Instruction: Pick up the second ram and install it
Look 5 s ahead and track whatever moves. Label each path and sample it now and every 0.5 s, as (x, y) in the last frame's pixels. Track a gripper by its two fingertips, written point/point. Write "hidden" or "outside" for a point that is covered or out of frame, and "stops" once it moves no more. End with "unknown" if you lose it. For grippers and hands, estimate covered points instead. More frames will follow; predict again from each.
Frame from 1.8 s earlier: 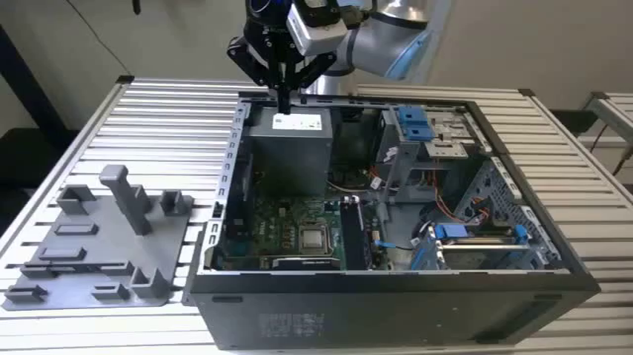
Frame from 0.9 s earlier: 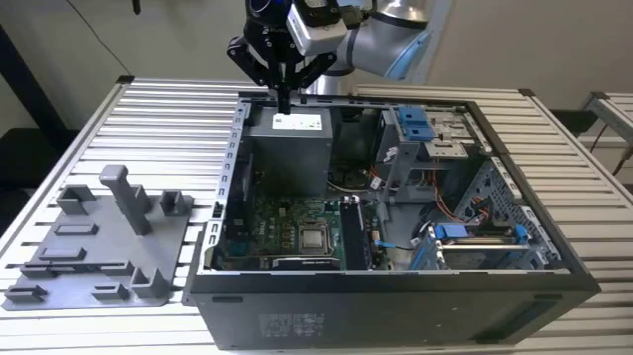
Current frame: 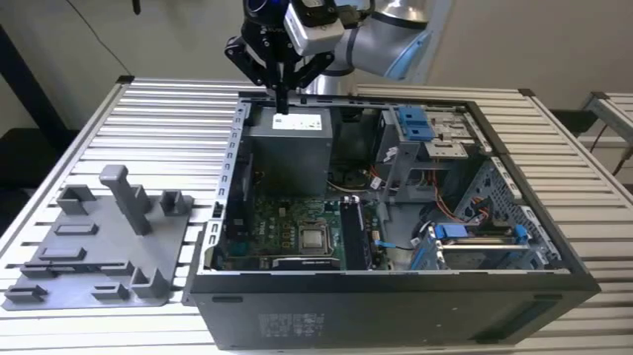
gripper: (281, 109)/(281, 109) (273, 109)/(272, 109) (264, 109)/(263, 109) (255, 109)/(254, 109) (246, 109)/(246, 109) (237, 109)/(237, 109) (228, 109)/(227, 109) (217, 109)/(216, 109) (206, 109)/(206, 109) (196, 109)/(196, 109) (186, 109)/(186, 109)

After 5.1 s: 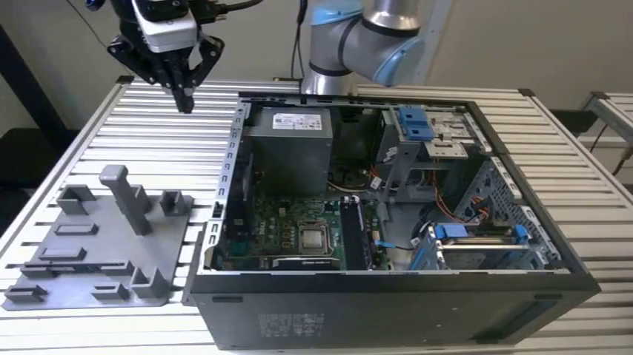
gripper: (184, 109)/(183, 109) (173, 109)/(173, 109) (161, 109)/(161, 109) (150, 109)/(149, 109) (138, 109)/(138, 109) (127, 109)/(127, 109) (115, 109)/(115, 109) (100, 109)/(100, 109) (85, 109)/(84, 109) (71, 109)/(70, 109) (59, 110)/(59, 110)

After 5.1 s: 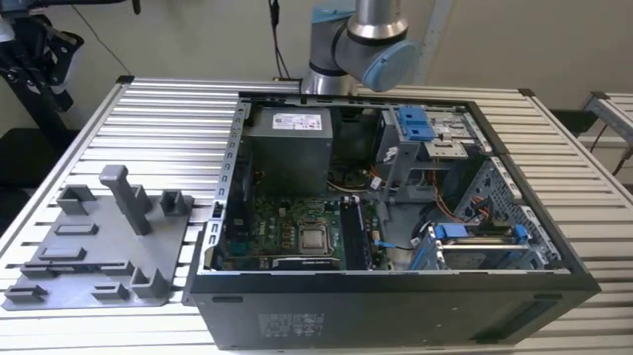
gripper: (57, 110)/(57, 110) (49, 110)/(49, 110) (48, 110)/(48, 110) (48, 111)/(48, 111) (47, 114)/(46, 114) (42, 123)/(41, 123) (36, 133)/(35, 133) (31, 143)/(30, 143) (29, 151)/(29, 151) (28, 158)/(27, 158) (26, 165)/(26, 165)

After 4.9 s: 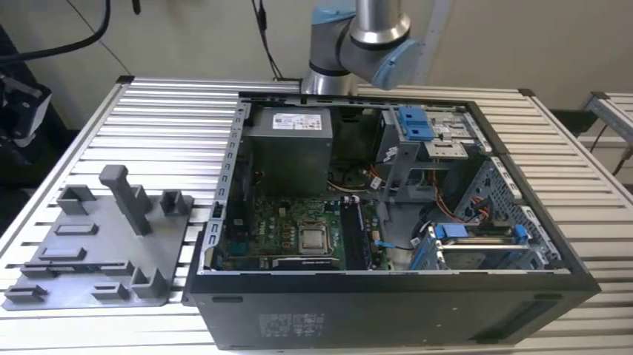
gripper: (27, 164)/(26, 164) (25, 171)/(24, 171) (24, 178)/(23, 178) stops

